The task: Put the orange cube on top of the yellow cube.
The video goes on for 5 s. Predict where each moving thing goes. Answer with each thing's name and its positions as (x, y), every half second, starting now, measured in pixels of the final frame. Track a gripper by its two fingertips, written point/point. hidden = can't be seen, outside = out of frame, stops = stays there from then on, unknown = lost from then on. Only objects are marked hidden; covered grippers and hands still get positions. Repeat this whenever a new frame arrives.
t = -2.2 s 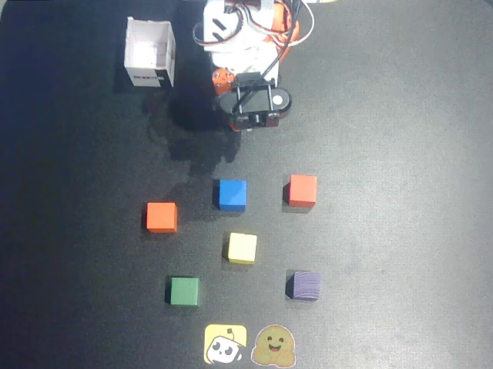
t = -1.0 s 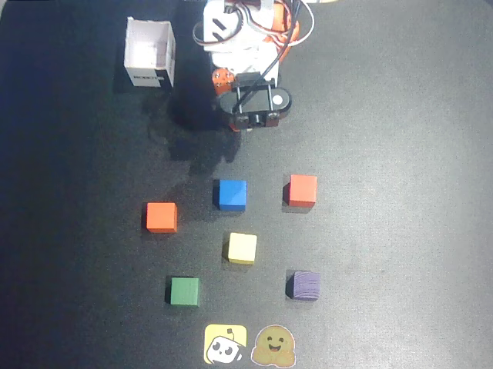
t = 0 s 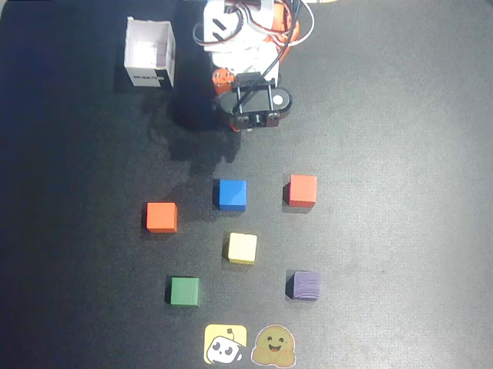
gripper: (245, 128)/(240, 128) (245, 128)/(240, 128) (245, 128)/(239, 128) (244, 129)/(238, 129) (244, 126)/(238, 126) (244, 130)/(237, 130) (234, 153)/(227, 153) (197, 175)/(191, 174) (167, 178)/(160, 176) (158, 190)/(152, 188) (163, 203)/(156, 201)

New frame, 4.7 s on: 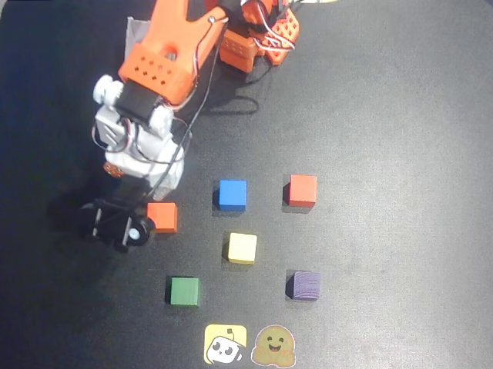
orange cube: (162, 218) (162, 218) (162, 218) (162, 218) (162, 218) (162, 218) (162, 218) (164, 218) (164, 219) (165, 218) (183, 218)
gripper: (156, 196)/(150, 193) (167, 208)/(160, 206) (168, 208)/(153, 205) (172, 209)/(148, 205) (177, 212)/(153, 208) (180, 216)/(157, 213) (180, 219)/(157, 216) (179, 221)/(163, 218) (178, 223)/(162, 220) (179, 221)/(162, 219) (183, 215)/(166, 212)

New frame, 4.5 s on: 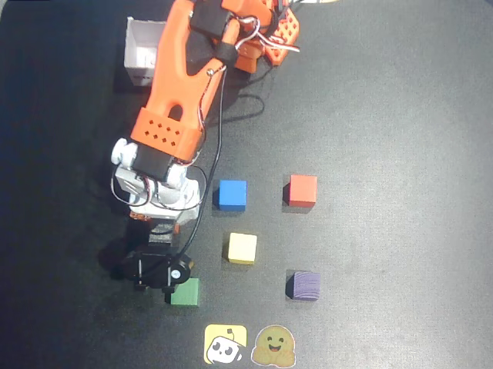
orange cube: (165, 218) (183, 218) (202, 218) (225, 224) (241, 234) (241, 242) (240, 246) stops
gripper: (179, 221)/(162, 219) (183, 215)/(166, 212) (210, 216)/(193, 213) (243, 225)/(225, 223) (255, 229)/(237, 228) (253, 241)/(235, 240) (253, 244)/(236, 243) (253, 248)/(236, 247) (253, 249)/(235, 247) (253, 249)/(228, 246) (256, 249)/(226, 246)

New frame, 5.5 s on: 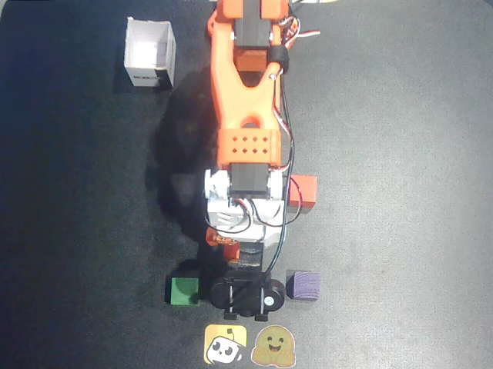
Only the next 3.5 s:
gripper: (257, 245)/(227, 241) (257, 223)/(225, 219) (257, 191)/(249, 190) (255, 173)/(254, 173) (254, 154)/(253, 154) (253, 139)/(252, 139) (251, 127)/(251, 127) (251, 126)/(251, 126)

